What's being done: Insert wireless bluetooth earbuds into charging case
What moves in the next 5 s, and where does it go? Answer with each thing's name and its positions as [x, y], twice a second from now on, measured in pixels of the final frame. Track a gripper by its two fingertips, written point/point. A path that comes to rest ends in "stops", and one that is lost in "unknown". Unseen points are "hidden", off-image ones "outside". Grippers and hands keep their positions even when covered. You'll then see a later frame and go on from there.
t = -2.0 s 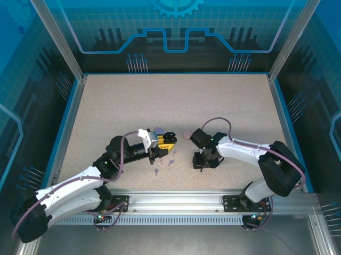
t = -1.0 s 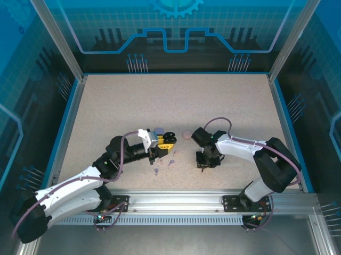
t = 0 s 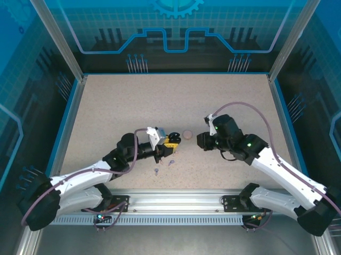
robot's left gripper: [175, 140]/[177, 143] [181, 138]/[183, 142] [181, 138]/[183, 141] [182, 137]/[183, 140] [181, 137]/[183, 140] [181, 136]/[183, 139] [181, 136]/[183, 139] [182, 137]/[183, 141] [182, 137]/[183, 141] [179, 139]/[181, 143] [178, 141]/[179, 146]
robot's right gripper: [196, 140]/[200, 139] [187, 133]/[190, 132] [183, 133]/[187, 131] [182, 132]/[186, 131] [179, 135]/[185, 133] [184, 132]/[198, 127] [175, 140]/[184, 134] [175, 139]/[181, 135] [179, 141]/[185, 135] [190, 152]/[194, 132] [183, 149]/[183, 137]

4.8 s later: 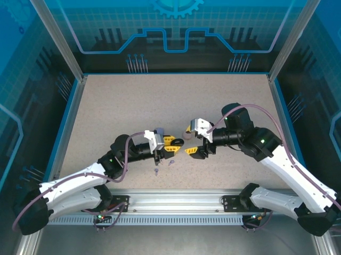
black charging case: [177, 142] [180, 141] [182, 139] [186, 138] [197, 142] [208, 145] [209, 145] stops
robot's left gripper: [178, 141]/[179, 145] [178, 141]/[179, 146] [178, 142]/[179, 146] [172, 136]/[178, 152] [159, 136]/[167, 151] [158, 136]/[167, 151] [158, 137]/[168, 151] [144, 129]/[160, 145] [133, 127]/[152, 138] [125, 126]/[145, 135] [124, 126]/[144, 135]
robot's right gripper: [185, 151]/[186, 134] [181, 148]/[181, 140] [179, 147]/[179, 142] [191, 136]/[192, 132] [205, 139]/[207, 137] [206, 144]/[209, 143] [208, 145]/[214, 143] [202, 138]/[210, 127] [193, 140]/[195, 123] [188, 141]/[188, 125] [187, 141]/[186, 129]

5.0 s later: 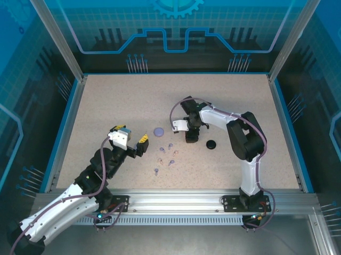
pink charging case: hidden hidden [187, 131] [184, 131] hidden hidden hidden hidden hidden [178, 135] [178, 135]
robot's left gripper: [124, 126]/[144, 135] [124, 126]/[144, 135] [132, 129]/[150, 133] [166, 128]/[174, 131] [176, 130]/[182, 130] [181, 129]/[185, 129] [184, 131]/[186, 131] [184, 131]/[185, 131] [176, 129]/[178, 132] [177, 135]/[179, 138] [178, 135]/[179, 138]
robot's right gripper: [187, 141]/[186, 129] [186, 141]/[186, 132] [187, 135]/[188, 125] [185, 132]/[186, 121] [182, 135]/[184, 123] [182, 135]/[183, 124] [182, 136]/[183, 124] [182, 138]/[184, 121] [187, 141]/[194, 118] [182, 140]/[189, 118] [179, 139]/[187, 118]

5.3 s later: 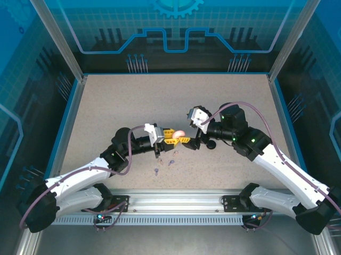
pink charging case: [178, 135] [179, 134] [173, 135] [163, 138] [154, 141] [149, 142] [147, 142] [147, 142] stops
robot's left gripper: [178, 134]/[179, 138] [179, 135]/[180, 139] [177, 136]/[178, 139] [163, 137]/[165, 141] [154, 142]/[156, 145] [148, 143]/[150, 147] stops
robot's right gripper: [180, 138]/[187, 117] [180, 132]/[189, 111] [184, 130]/[194, 108] [183, 130]/[198, 123] [169, 151]/[179, 149] [157, 159]/[165, 157] [156, 162]/[163, 160] [157, 163]/[163, 161] [157, 163]/[162, 161] [158, 163]/[162, 161] [165, 156]/[169, 154]

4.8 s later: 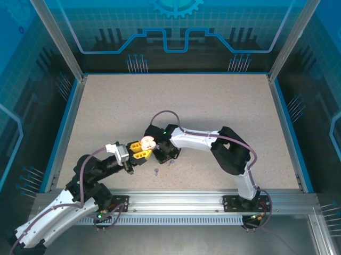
pink charging case: [148, 143] [152, 140] [166, 136] [169, 135] stops
pink earbud: hidden hidden hidden [174, 135] [167, 138] [167, 139] [167, 139] [167, 139] [168, 138] [168, 138] hidden
robot's left gripper: [148, 144]/[150, 148] [152, 142]/[153, 146] [165, 138]/[167, 141] [170, 137]/[171, 140] stops
robot's right gripper: [162, 162]/[165, 160] [176, 142]/[180, 140] [185, 130]/[189, 127] [174, 137]/[177, 133] [167, 135]/[170, 132] stops

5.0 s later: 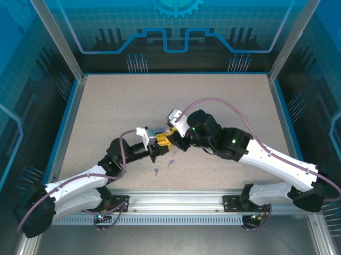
pink charging case: [170, 135] [170, 134] [169, 134] [161, 133] [157, 134] stops
pink earbud: hidden hidden [167, 135] [159, 135] [155, 136] stops
robot's left gripper: [171, 136]/[173, 140] [171, 136]/[173, 139] [171, 135]/[173, 139] [161, 133]/[163, 137] [157, 135]/[159, 139] [157, 136]/[159, 139] [157, 135]/[159, 139] [157, 136]/[159, 139] [157, 136]/[159, 139] [156, 136]/[158, 139] [160, 137]/[162, 140]
robot's right gripper: [167, 135]/[169, 132] [166, 138]/[170, 133] [171, 131]/[180, 123] [186, 135]/[196, 133] [175, 153]/[185, 152] [171, 154]/[179, 153] [170, 155]/[177, 154] [169, 154]/[175, 154] [169, 155]/[175, 154] [170, 155]/[174, 154] [175, 147]/[179, 146]

